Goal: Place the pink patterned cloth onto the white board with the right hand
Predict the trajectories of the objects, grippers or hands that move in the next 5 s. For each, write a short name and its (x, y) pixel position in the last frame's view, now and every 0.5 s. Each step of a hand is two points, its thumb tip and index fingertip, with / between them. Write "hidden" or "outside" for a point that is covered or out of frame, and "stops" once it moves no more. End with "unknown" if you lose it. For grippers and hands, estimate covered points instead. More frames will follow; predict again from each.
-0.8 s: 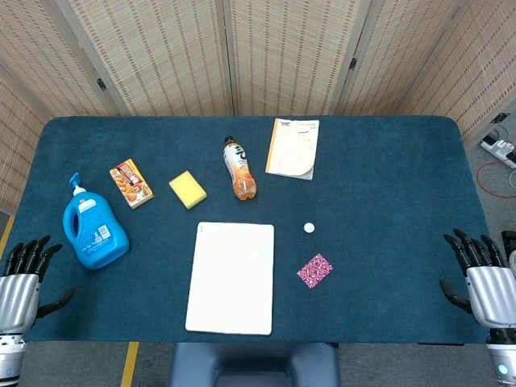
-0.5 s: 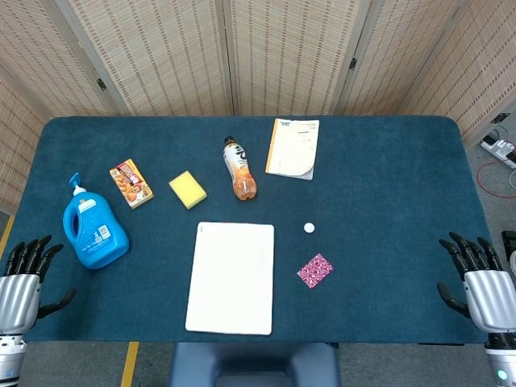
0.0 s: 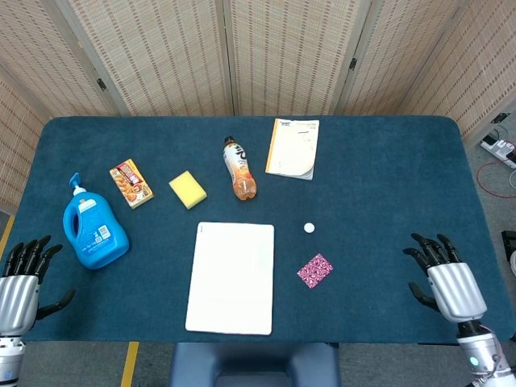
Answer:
pink patterned cloth: (315, 270) (315, 270) (315, 270) (315, 270) (315, 270) (315, 270) (295, 265) (260, 263) (245, 263) stops
left robot hand: (75, 290)/(62, 246) (69, 293)/(56, 249) (62, 294)/(48, 252) (61, 295)/(47, 253) (60, 296)/(47, 254) (60, 297)/(46, 255) (60, 297)/(45, 255) (56, 298)/(41, 256) (57, 298)/(42, 256) (67, 297)/(53, 254) (67, 298)/(53, 255)
right robot hand: (410, 284)/(404, 251) (356, 278)/(341, 250) (322, 276)/(307, 254) (318, 274)/(306, 257) (315, 273)/(306, 259) (315, 272)/(306, 257) (295, 267)/(286, 251) (260, 264)/(249, 248) (262, 251)/(249, 234) (307, 233)/(295, 214) (326, 229)/(317, 210)

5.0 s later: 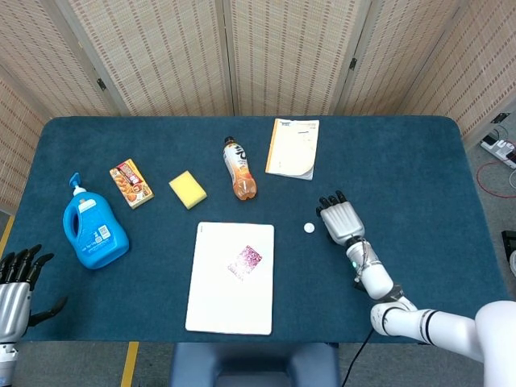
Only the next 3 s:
small white round disc: (309, 228) (309, 228) (309, 228) (306, 230) (287, 240) hidden (248, 260)
right robot hand: (326, 229)/(317, 210) (317, 229)/(309, 213) (309, 230)/(302, 214) (306, 230)/(298, 215) (287, 241)/(277, 225) (254, 257)/(242, 242) (250, 256)/(231, 231)

